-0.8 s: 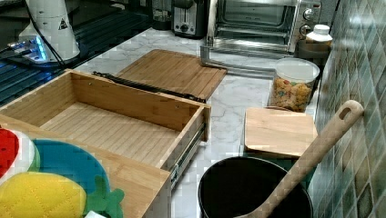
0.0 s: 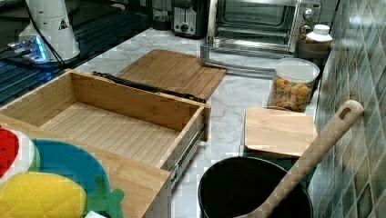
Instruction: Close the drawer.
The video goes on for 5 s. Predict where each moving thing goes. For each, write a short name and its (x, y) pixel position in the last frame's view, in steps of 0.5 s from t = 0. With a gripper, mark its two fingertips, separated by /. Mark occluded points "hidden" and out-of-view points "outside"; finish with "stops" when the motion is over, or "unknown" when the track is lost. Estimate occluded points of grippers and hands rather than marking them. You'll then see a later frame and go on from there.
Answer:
wooden drawer with black handle: (113, 122) (113, 122) (113, 122) (113, 122) (113, 122) (113, 122) (106, 128) (88, 144) (70, 159) (55, 173) (43, 185)
black robot gripper: outside outside (179, 36)/(183, 36) (173, 55)/(177, 56) (167, 75)/(171, 76) (163, 85)/(167, 86) (155, 96)/(159, 97) (144, 108)/(148, 109) (132, 120)/(137, 122) (120, 132)/(125, 134) (108, 144)/(114, 146)

